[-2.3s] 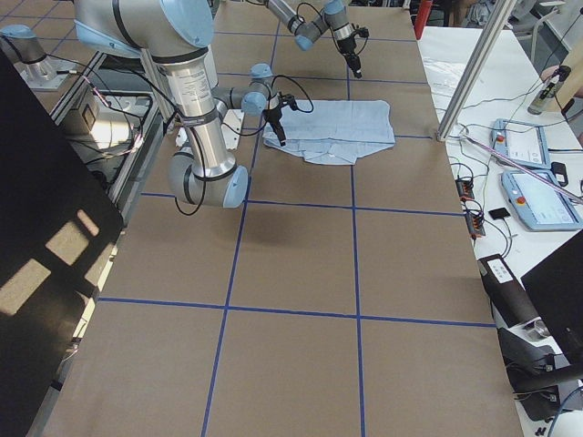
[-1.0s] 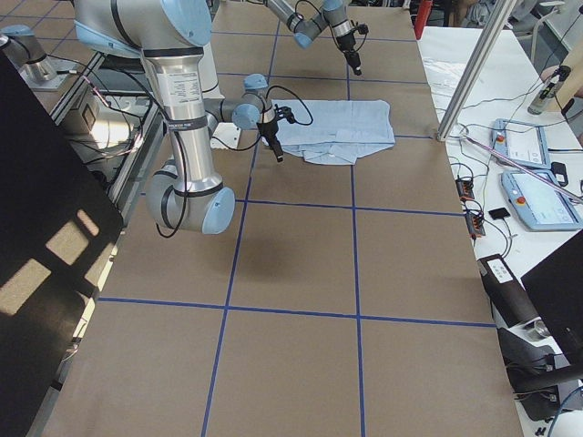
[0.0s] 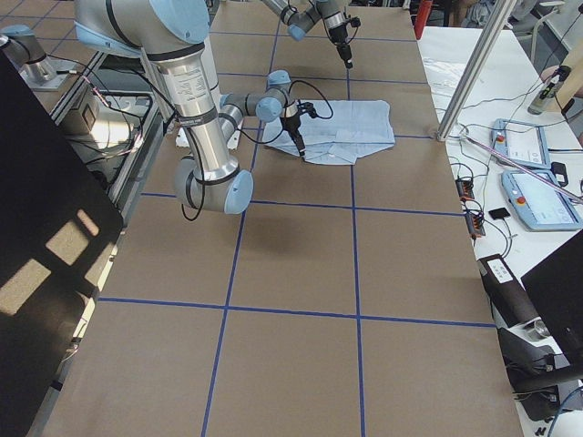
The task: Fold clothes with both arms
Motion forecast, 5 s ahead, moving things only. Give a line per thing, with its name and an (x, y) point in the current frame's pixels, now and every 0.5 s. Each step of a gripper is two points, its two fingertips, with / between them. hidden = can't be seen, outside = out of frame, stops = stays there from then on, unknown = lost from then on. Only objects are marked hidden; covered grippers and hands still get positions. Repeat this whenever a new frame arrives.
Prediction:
robot's right gripper: (295, 145)/(302, 155) (298, 153)/(305, 166) (298, 141)/(299, 156) (288, 128)/(278, 142) (284, 130)/(268, 141) (281, 134)/(265, 144) (279, 136)/(263, 145) (279, 136)/(263, 145) (276, 139)/(266, 145) stops

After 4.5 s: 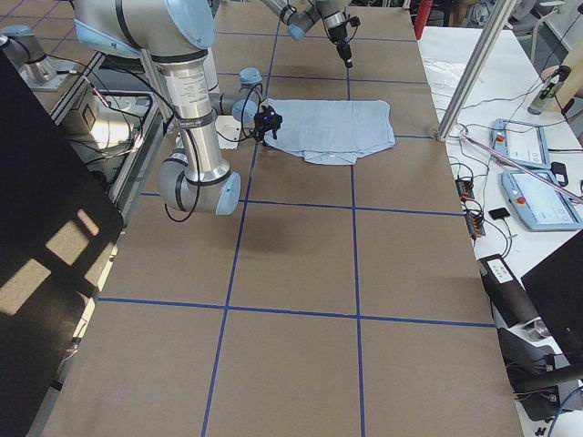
robot's left gripper: (349, 68)/(351, 68) (349, 68)/(351, 68) (348, 67)/(351, 68) (339, 68)/(342, 68) (303, 80)/(307, 80) (281, 94)/(285, 94) (271, 99)/(276, 101) (267, 101)/(272, 103) (264, 103)/(269, 105) (266, 105)/(266, 105) (266, 100)/(266, 100)

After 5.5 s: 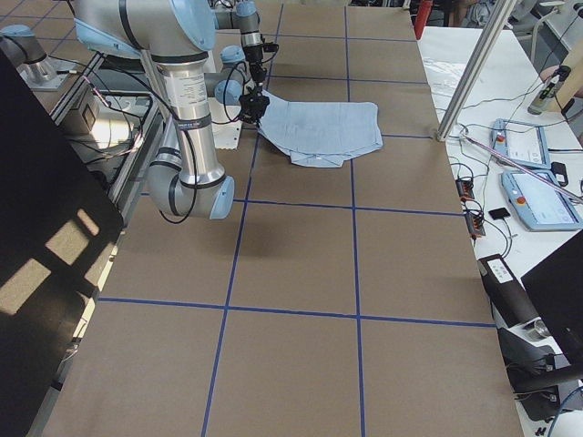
light blue shirt: (320, 130) (322, 131) (323, 131) (329, 131) (334, 130) (338, 131) (342, 131) stops
robot's left gripper: (261, 93)/(261, 93) (263, 84)/(263, 84) (291, 79)/(291, 79) (321, 80)/(321, 80) (343, 84)/(343, 84) (358, 91)/(358, 91) (366, 97)/(366, 97) (371, 100)/(371, 100) (374, 94)/(378, 96) (374, 89)/(378, 91) (372, 64)/(373, 66)
robot's right gripper: (260, 127)/(260, 127) (263, 119)/(262, 120) (291, 116)/(291, 116) (320, 118)/(319, 118) (346, 121)/(345, 121) (361, 124)/(360, 124) (367, 130)/(367, 131) (373, 136)/(372, 136) (387, 130)/(379, 139) (392, 135)/(382, 150) (389, 165)/(383, 184)

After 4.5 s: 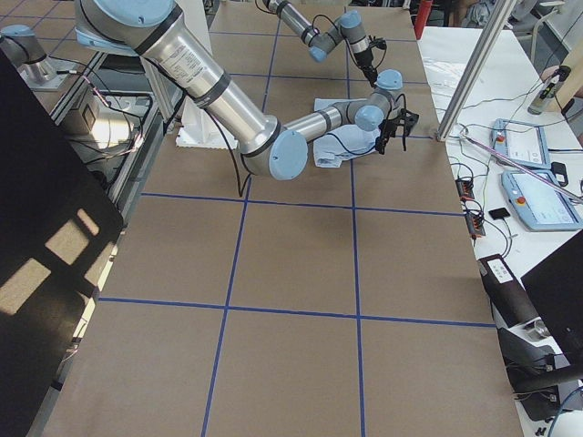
robot's left gripper: (374, 88)/(377, 90) (372, 62)/(372, 64) (365, 28)/(361, 32) (357, 6)/(351, 13) outside/(347, 1) outside stops
robot's right gripper: (392, 137)/(382, 152) (389, 168)/(384, 186) (384, 210)/(382, 234) (355, 246)/(354, 275) (347, 254)/(347, 283) (340, 258)/(342, 287) (334, 259)/(337, 289) (329, 264)/(332, 294) stops

